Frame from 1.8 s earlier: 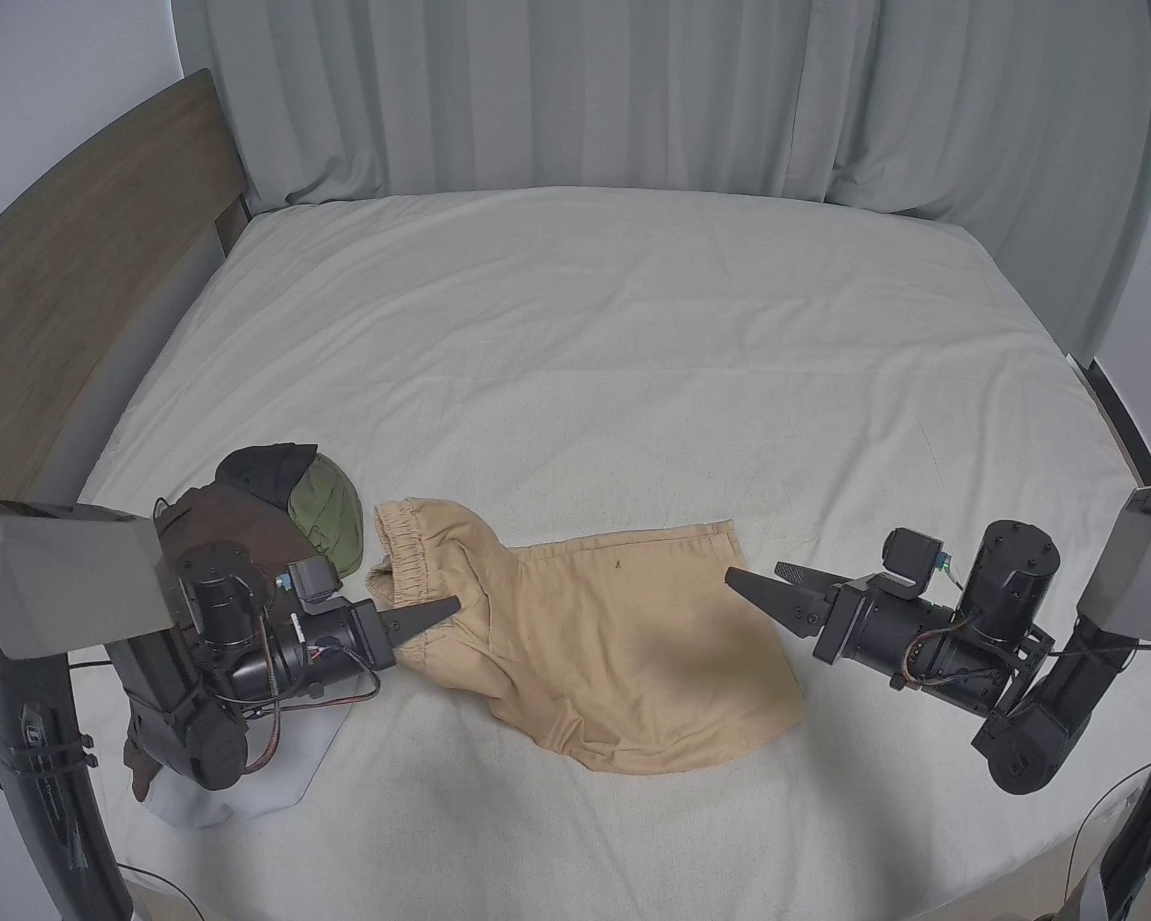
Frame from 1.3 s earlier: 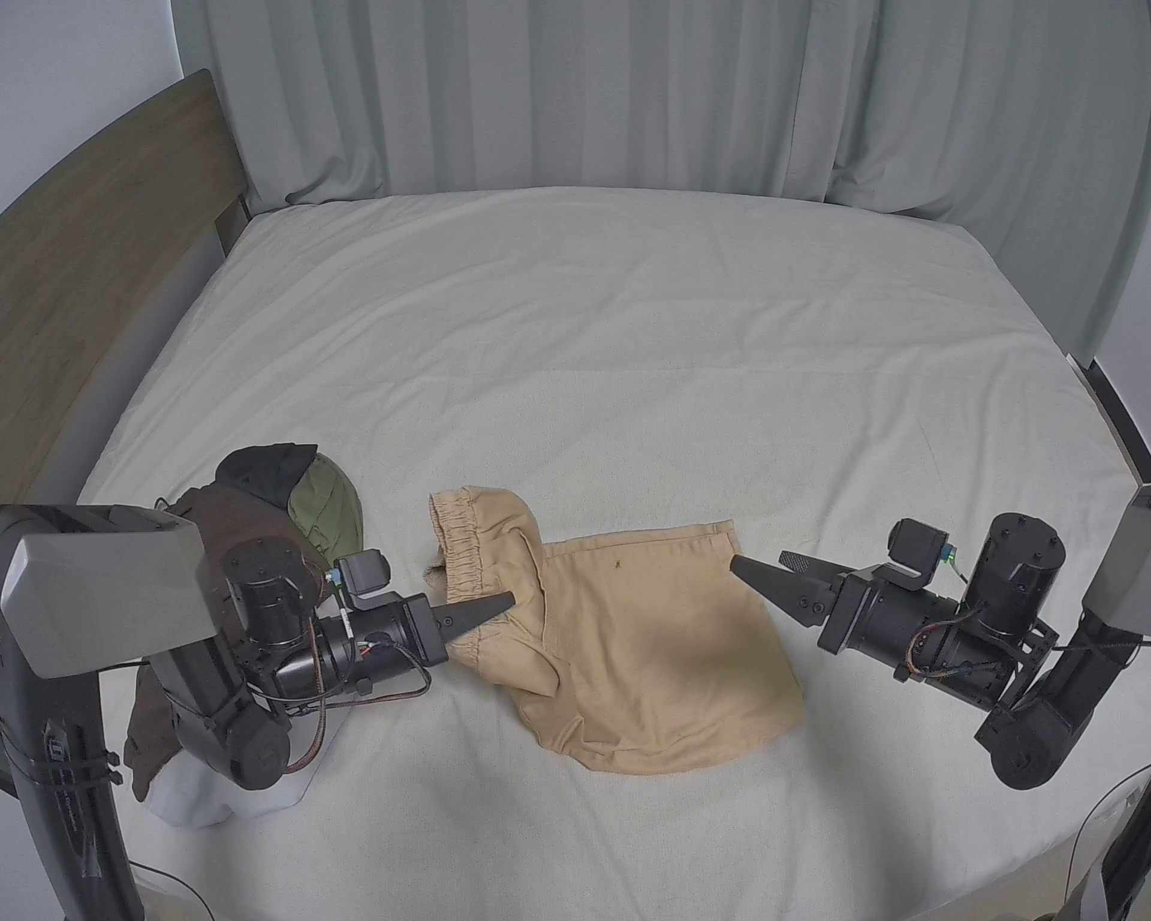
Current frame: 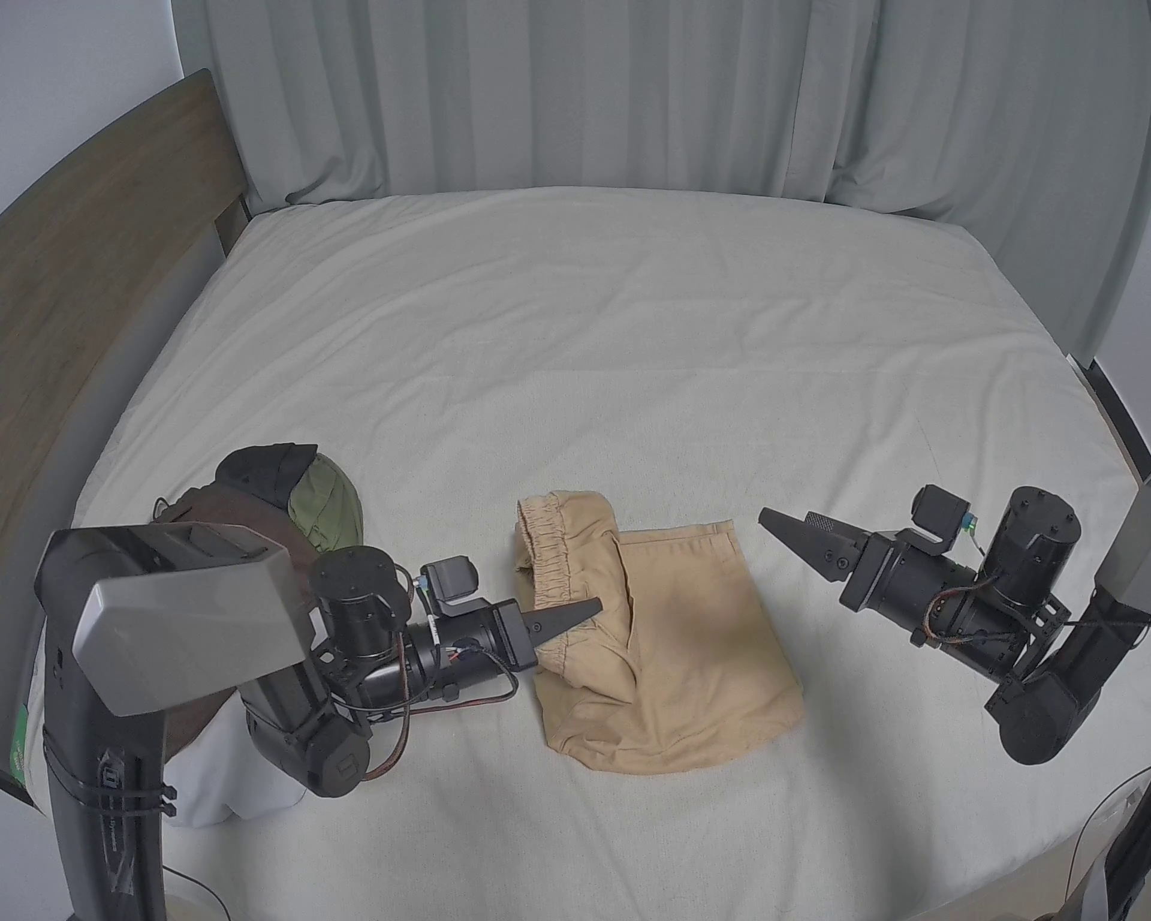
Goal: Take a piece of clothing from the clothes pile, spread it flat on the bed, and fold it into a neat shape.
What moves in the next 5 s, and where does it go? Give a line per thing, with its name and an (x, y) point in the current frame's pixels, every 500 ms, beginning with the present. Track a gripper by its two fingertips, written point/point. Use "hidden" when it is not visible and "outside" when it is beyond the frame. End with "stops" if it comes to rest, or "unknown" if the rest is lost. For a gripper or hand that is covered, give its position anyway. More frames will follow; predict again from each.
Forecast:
tan shorts: (651, 639) (661, 645) (670, 649) (676, 649) stops
robot's left gripper: (593, 607)/(599, 606) (639, 606)/(645, 603) (657, 637)/(663, 636) (641, 639)/(693, 637) (591, 598)/(644, 589) (480, 572)/(536, 599) (436, 563)/(490, 593) (434, 562)/(487, 591) (435, 562)/(489, 592) (435, 563)/(490, 593) (426, 546)/(485, 597)
robot's right gripper: (765, 511)/(809, 513) (774, 495)/(818, 499) (773, 496)/(817, 500) (771, 507)/(815, 511) (741, 594)/(788, 588) (727, 694)/(778, 682) (726, 750)/(780, 735) (732, 645)/(783, 638) (741, 610)/(792, 612) (747, 621)/(798, 624) (777, 693)/(828, 673)

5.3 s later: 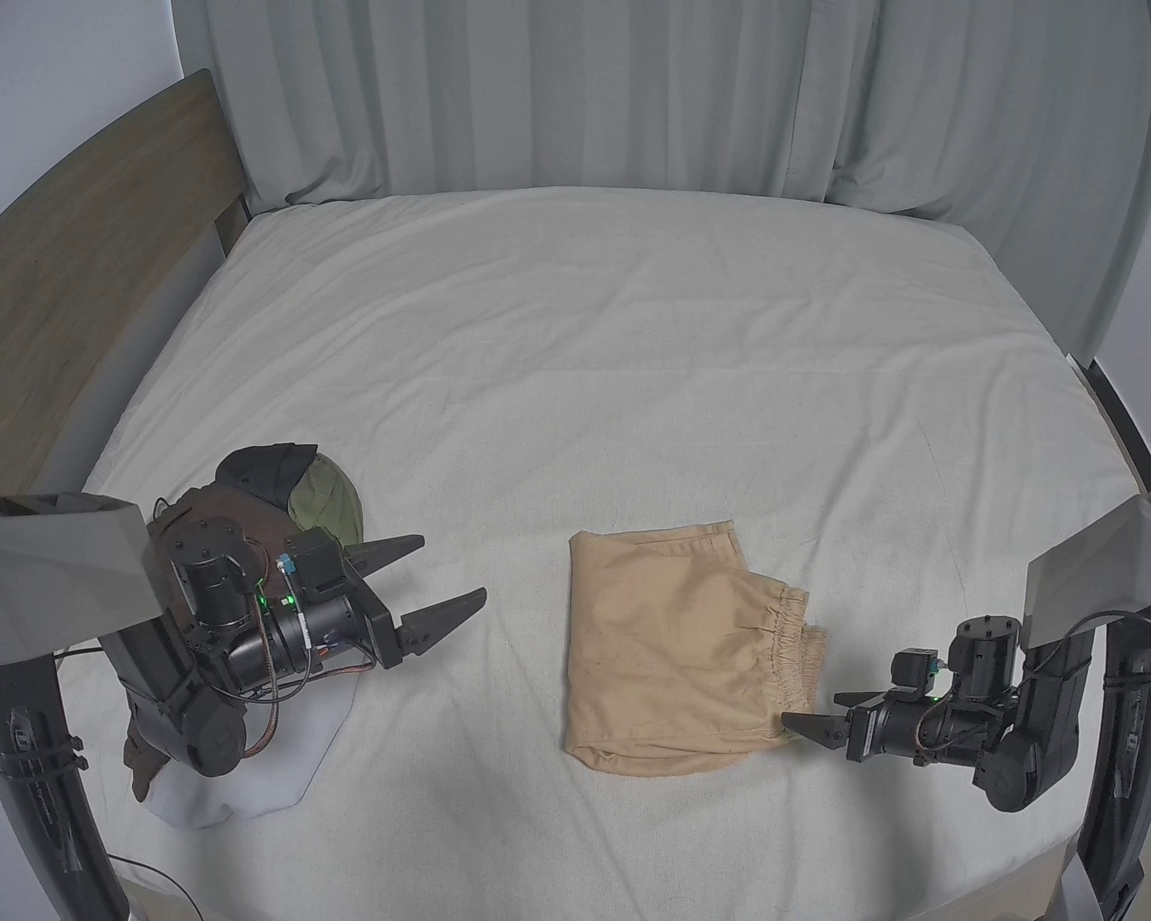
tan shorts: (683, 649) (683, 649) (683, 649) (683, 648) (682, 645) (682, 639) (681, 630) (676, 628) (668, 630) (662, 627) (654, 611)
robot's left gripper: (424, 544)/(483, 596) (424, 544)/(483, 597) (423, 544)/(482, 596) (423, 543)/(482, 596) (423, 544)/(482, 596) (421, 544)/(479, 597) (383, 527)/(443, 591) (345, 522)/(417, 568) (337, 522)/(407, 560) stops
robot's right gripper: (785, 714)/(836, 695) (763, 717)/(813, 707) (735, 706)/(785, 701) (755, 706)/(765, 705) (752, 703)/(761, 702) (742, 662)/(750, 661) (735, 632)/(743, 630) (735, 622)/(743, 620) (721, 618)/(729, 616) (717, 610)/(725, 608) (703, 580)/(711, 578)

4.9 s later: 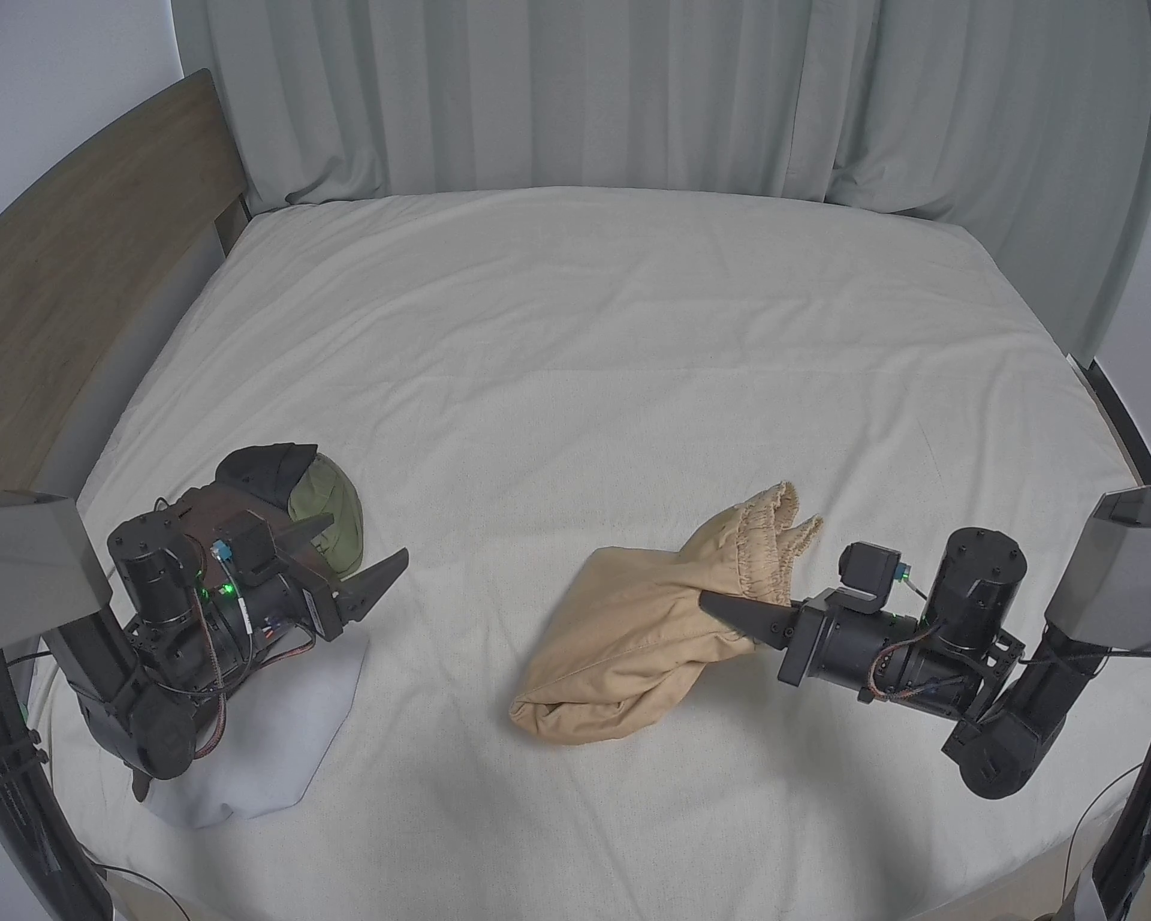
tan shorts: (656, 617) (647, 588) (637, 558) (630, 521) (624, 482) (619, 448) (622, 422) (624, 398) (630, 381) (625, 449) (631, 469)
robot's right gripper: (705, 592)/(713, 589) (696, 558)/(703, 556) (686, 514)/(693, 513) (676, 484)/(682, 484) (667, 433)/(673, 435) (658, 396)/(664, 400) (649, 373)/(655, 378) (654, 348)/(660, 353) (657, 331)/(663, 336) (670, 431)/(676, 434) (686, 476)/(692, 479)

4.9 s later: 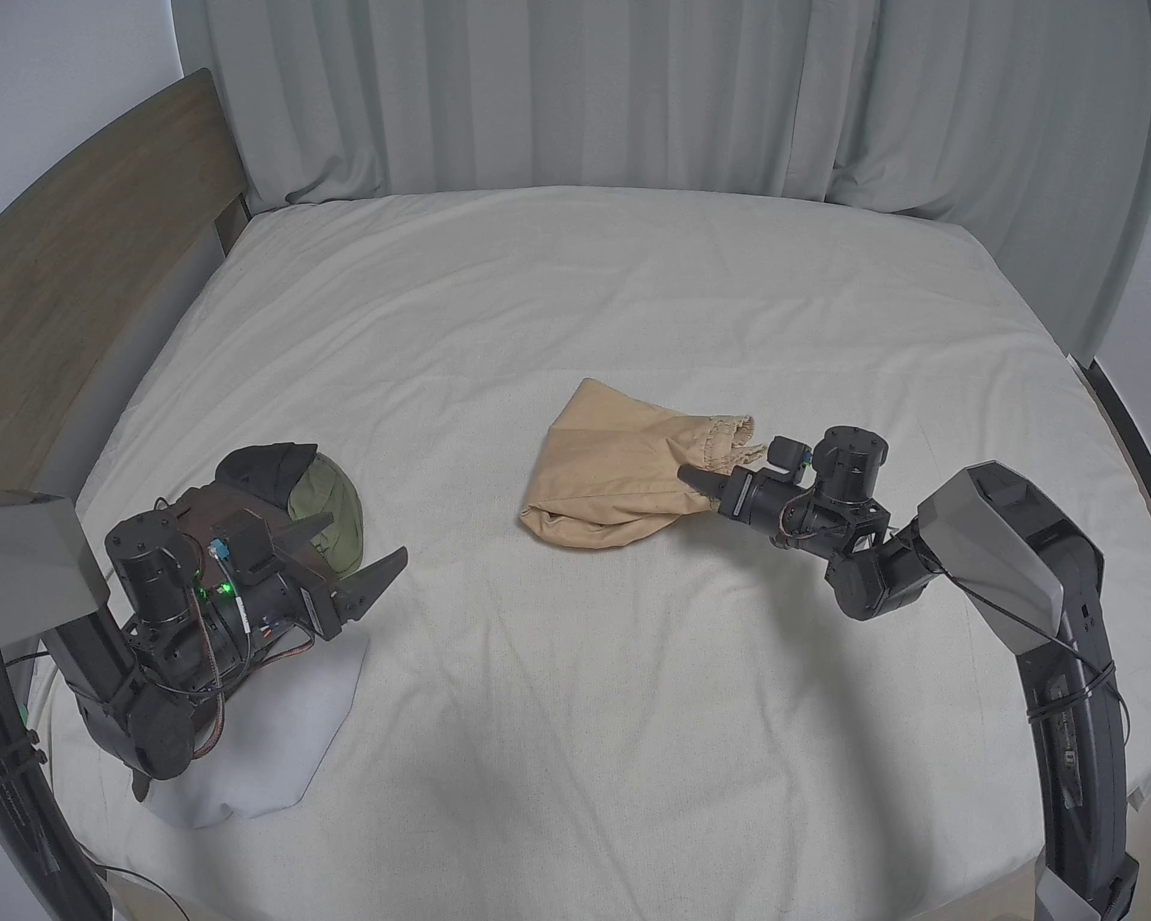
robot's left gripper: (334, 520)/(404, 556) (333, 516)/(403, 552) (332, 514)/(403, 549) (326, 508)/(396, 543) (325, 502)/(395, 537) (325, 501)/(395, 536) (325, 503)/(395, 538) (325, 485)/(396, 524) (339, 461)/(416, 531) (259, 530)/(341, 630) (154, 563)/(240, 634)
robot's right gripper: (684, 468)/(691, 470) (681, 501)/(689, 502) (672, 524)/(712, 530) (726, 517)/(767, 524) (713, 483)/(756, 487) (668, 501)/(712, 501) (660, 524)/(705, 523) (679, 456)/(725, 457) (772, 492)/(824, 457) (969, 502)/(1017, 433) (1103, 562)/(1143, 484)

